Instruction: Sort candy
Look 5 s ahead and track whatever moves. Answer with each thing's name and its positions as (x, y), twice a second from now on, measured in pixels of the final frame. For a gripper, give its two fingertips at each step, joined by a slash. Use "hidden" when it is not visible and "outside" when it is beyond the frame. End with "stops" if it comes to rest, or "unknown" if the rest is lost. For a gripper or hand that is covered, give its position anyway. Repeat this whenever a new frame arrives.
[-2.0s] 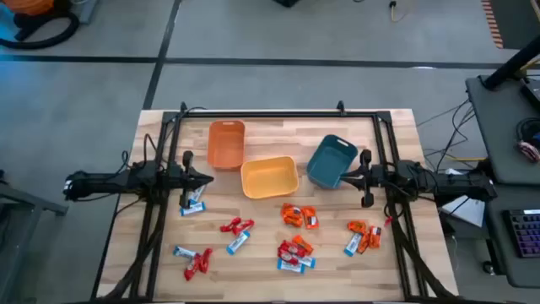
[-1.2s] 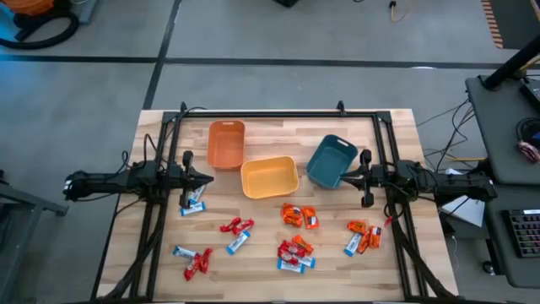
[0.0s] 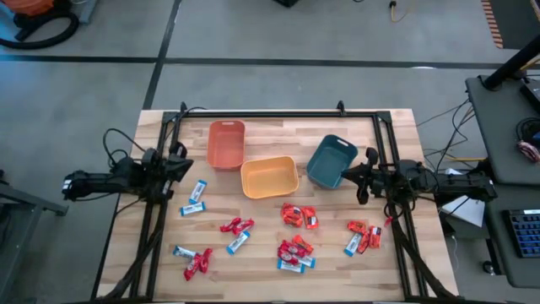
robot's left gripper: (194, 162)/(194, 162) (212, 159)/(212, 159) (216, 160)/(216, 160) stops
robot's right gripper: (338, 177)/(338, 175) (339, 169)/(339, 167) (351, 192)/(352, 192) (348, 192)/(348, 192) (347, 200)/(348, 200) (345, 210)/(345, 209) (338, 215)/(341, 208) (353, 232)/(355, 221) (352, 227)/(355, 218) (351, 224)/(351, 224) (345, 222)/(345, 222)

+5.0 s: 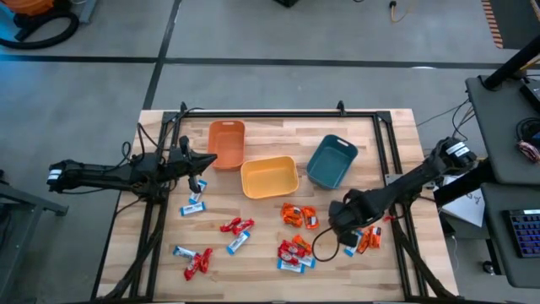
orange wrapped candy: hidden hidden (353, 228) hidden (304, 204) (275, 181) (269, 172) hidden hidden (271, 188) (271, 188)
robot's left gripper: (218, 156)/(218, 156) (218, 156)/(218, 156) (218, 156)/(218, 156) (218, 156)/(218, 156) (218, 156)/(218, 156) (221, 162)/(221, 162) (222, 194)/(222, 194) (220, 207)/(220, 207) (218, 220)/(218, 220) (221, 225)/(219, 230) (221, 222)/(221, 233)
robot's right gripper: (345, 222)/(345, 222) (351, 224)/(351, 223) (346, 230)/(354, 222) (347, 229)/(348, 227) (316, 210)/(316, 209) (262, 175)/(262, 174) (268, 174)/(269, 172) (268, 176)/(268, 173) (268, 179)/(270, 169) (271, 182)/(273, 172) (276, 190)/(278, 180)

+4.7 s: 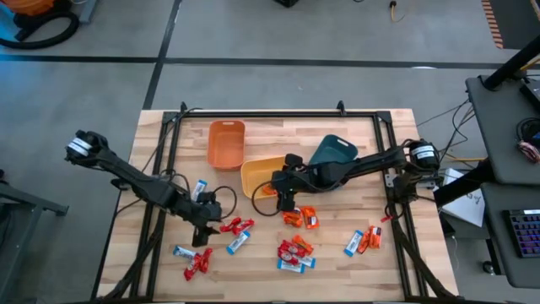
red wrapped candy: (230, 225) (230, 225) (230, 225) (228, 207) (225, 177) (222, 147) (223, 155) (228, 163) stops
robot's left gripper: (220, 223)/(219, 233) (224, 225)/(223, 234) (225, 226)/(225, 228) (222, 223)/(222, 223) (226, 171)/(226, 172) (216, 148)/(217, 148) (216, 147)/(219, 150) (217, 146)/(221, 150) (227, 153)/(229, 159) (233, 168)/(232, 174) (233, 168)/(233, 175)
robot's right gripper: (274, 187)/(276, 177) (276, 190)/(279, 180) (276, 190)/(279, 180) (277, 192)/(279, 181) (282, 189)/(284, 179) (287, 190)/(289, 179) (287, 190)/(290, 180) (292, 192)/(295, 182) (304, 206)/(307, 197) (331, 228)/(331, 217) (351, 254)/(347, 243)

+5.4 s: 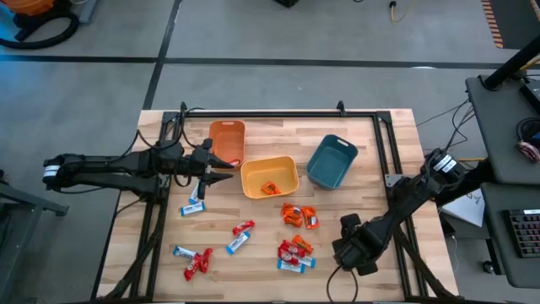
robot's left gripper: (234, 168)/(233, 175) (234, 168)/(233, 175) (234, 168)/(233, 175) (234, 168)/(233, 175) (234, 167)/(233, 174) (234, 166)/(234, 173) (234, 163)/(234, 170) (234, 162)/(234, 168) (231, 149)/(233, 155) (231, 142)/(232, 148) (224, 136)/(226, 141)
robot's right gripper: (356, 254)/(352, 243) (354, 250)/(349, 240) (351, 245)/(349, 241) (340, 237)/(340, 236) (320, 211)/(320, 210) (314, 161)/(315, 159) (332, 152)/(333, 151) (331, 153)/(333, 151) (329, 157)/(333, 151) (305, 152)/(308, 146) (304, 128)/(307, 123)

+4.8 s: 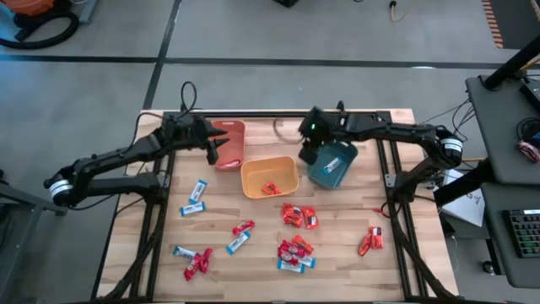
blue and white wrapped candy: (197, 192) (197, 192) (197, 192) (197, 192) (197, 192) (197, 192) (197, 192) (197, 192) (196, 192) (207, 182) (226, 176)
robot's left gripper: (227, 133)/(229, 138) (216, 145)/(218, 149) (197, 173)/(200, 177) (187, 182)/(192, 185) (191, 181)/(198, 186) (193, 186)/(200, 191) (195, 185)/(202, 190) (195, 185)/(201, 190) (197, 186)/(199, 188) (201, 183)/(201, 184) (230, 175)/(231, 176)
robot's right gripper: (302, 142)/(305, 136) (303, 119)/(306, 114) (305, 122)/(307, 117) (301, 125)/(305, 118) (300, 128)/(304, 120) (302, 131)/(306, 122) (304, 150)/(307, 141) (302, 152)/(306, 143) (301, 150)/(304, 141) (298, 149)/(300, 140) (289, 168)/(289, 159)

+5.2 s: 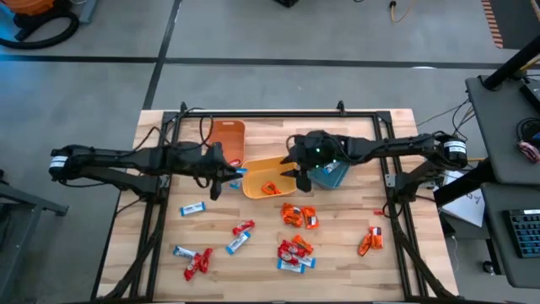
blue and white wrapped candy: (238, 176) (261, 171) (277, 168) hidden hidden hidden hidden hidden hidden (336, 166) (335, 167)
robot's left gripper: (243, 173)/(243, 174) (265, 169)/(265, 170) (279, 165)/(280, 167) (280, 162)/(280, 165) (267, 160)/(268, 167) (242, 156)/(243, 161) (218, 127)/(220, 130) (214, 123)/(216, 125) (218, 125)/(220, 128) (228, 149)/(229, 152) (230, 191)/(230, 195)
robot's right gripper: (280, 173)/(280, 163) (271, 174)/(271, 162) (271, 172)/(270, 160) (271, 167)/(271, 165) (280, 165)/(280, 164) (315, 149)/(315, 148) (330, 150)/(331, 149) (330, 152)/(331, 151) (330, 147)/(331, 145) (332, 151)/(337, 146) (314, 156)/(318, 151)

